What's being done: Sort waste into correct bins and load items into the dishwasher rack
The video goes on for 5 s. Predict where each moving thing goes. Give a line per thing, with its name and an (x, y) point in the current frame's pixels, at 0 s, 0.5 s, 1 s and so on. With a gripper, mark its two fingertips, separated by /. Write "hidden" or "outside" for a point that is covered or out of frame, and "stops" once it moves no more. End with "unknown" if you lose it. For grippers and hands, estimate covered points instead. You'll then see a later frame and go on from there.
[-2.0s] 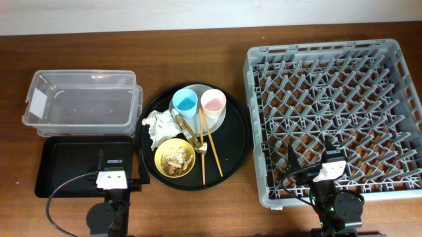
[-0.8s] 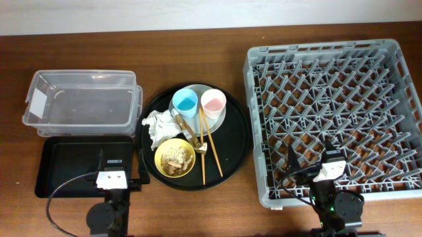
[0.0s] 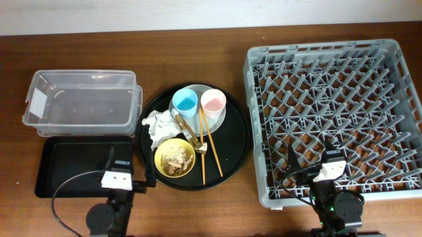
crumpled white napkin: (160, 128) (160, 128) (160, 128) (162, 128) (110, 87) (100, 104) stops
brown and gold wrapper: (189, 133) (189, 133) (189, 133) (189, 132) (187, 130) (187, 130) (187, 130) (171, 127) (133, 118) (112, 115) (103, 115)
robot's left gripper: (111, 149)/(147, 151) (136, 128)/(158, 126) (150, 129)/(166, 127) (162, 136)/(162, 136) (107, 93)/(107, 93) (102, 101)/(117, 91) (179, 130)/(193, 127) (181, 130)/(194, 127) (163, 119)/(163, 119) (88, 108)/(96, 99) (182, 157)/(182, 157)

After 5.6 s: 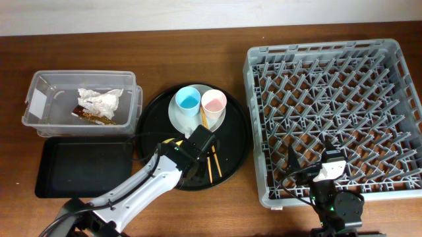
yellow bowl: (175, 158) (157, 152) (138, 145) (120, 139) (94, 147) (76, 142) (89, 145) (151, 154) (172, 159) stops
rice and food scraps: hidden hidden hidden (117, 143) (92, 169) (84, 173) stops
robot's left gripper: (187, 168)/(193, 169) (186, 167)/(189, 168) (186, 166)/(186, 166) (137, 128)/(137, 128) (84, 146)/(84, 146) (65, 143)/(65, 143) (82, 139)/(82, 139) (166, 153)/(166, 153) (181, 159)/(193, 159) (92, 115)/(126, 100) (71, 123)/(103, 101)
robot's right gripper: (291, 146)/(325, 141) (291, 146)/(325, 141) (291, 146)/(325, 141) (291, 146)/(325, 141) (291, 146)/(325, 141) (291, 146)/(325, 141) (291, 146)/(325, 141) (291, 146)/(325, 141) (291, 146)/(325, 141) (291, 146)/(325, 141) (280, 150)/(312, 138)

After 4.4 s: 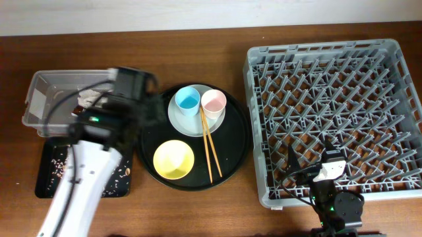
wooden chopstick: (206, 145) (206, 145) (206, 145) (206, 145) (206, 146) (205, 146) (205, 145) (269, 112) (266, 125) stops
light blue cup: (188, 101) (188, 101) (188, 101) (188, 101) (188, 101) (188, 101) (184, 107) (182, 109) stops
robot's left gripper: (125, 113)/(157, 106) (71, 123)/(103, 101) stops
robot's right gripper: (291, 146)/(325, 141) (282, 148)/(316, 137) (258, 110)/(281, 104) (199, 155)/(209, 153) (199, 153)/(208, 151) (202, 150)/(207, 149) (204, 151)/(205, 151) (282, 111)/(283, 111) (260, 117)/(269, 116) (193, 152)/(220, 141) (210, 147)/(216, 145)

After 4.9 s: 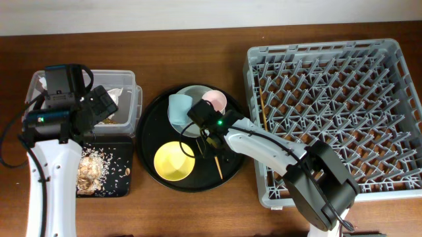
wooden chopstick: (212, 142) (208, 136) (278, 104) (265, 116) stops
pink cup: (214, 105) (214, 105) (214, 105) (214, 105) (214, 105) (214, 105) hidden hidden (252, 71) (253, 69) (261, 70)
robot's right gripper: (209, 149)/(215, 146) (208, 139)/(208, 138) (277, 111)/(277, 111) (264, 121)/(266, 121) (246, 104)/(254, 102) (197, 102)/(205, 97) (204, 111)/(211, 107) (206, 105)/(206, 105) (259, 71)/(259, 71) (259, 75)/(260, 75) (282, 92)/(282, 92)

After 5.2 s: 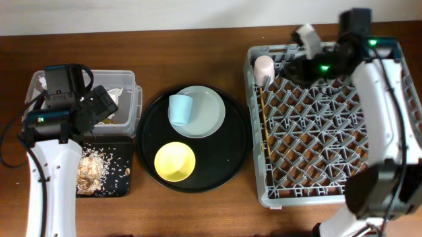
light blue cup: (180, 109) (180, 109) (187, 120) (185, 118) (183, 114) (212, 109) (208, 101) (209, 99) (208, 101) (208, 103) (209, 104)
robot's right gripper: (278, 73)/(281, 72) (178, 112)/(188, 89) (198, 122)/(208, 117) (186, 119)/(193, 117) (187, 113)/(194, 110) (188, 115)/(193, 114) (220, 99)/(221, 99) (226, 106)/(230, 105) (231, 95)/(231, 95) (199, 115)/(202, 115) (203, 121)/(205, 120)

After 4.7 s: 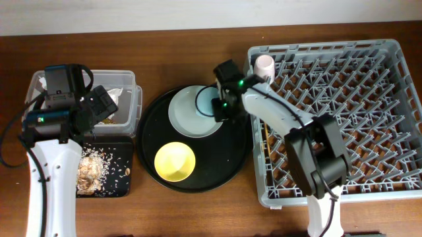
yellow bowl: (175, 161) (175, 161) (175, 161) (175, 161) (175, 161) (175, 161) (175, 161) (175, 161) (175, 161) (176, 162) (213, 139)
light blue cup: (209, 104) (209, 104) (209, 104) (205, 115) (199, 120) (225, 101) (262, 89) (273, 99) stops
robot's right gripper: (221, 115)/(221, 115) (230, 88)/(248, 76) (209, 108)/(220, 89) (204, 122)/(210, 110) (205, 123)/(206, 121) (257, 79)/(257, 79) (262, 89)/(262, 89) (297, 91)/(297, 91) (164, 194)/(174, 179) (163, 181)/(166, 177) (187, 156)/(188, 156)

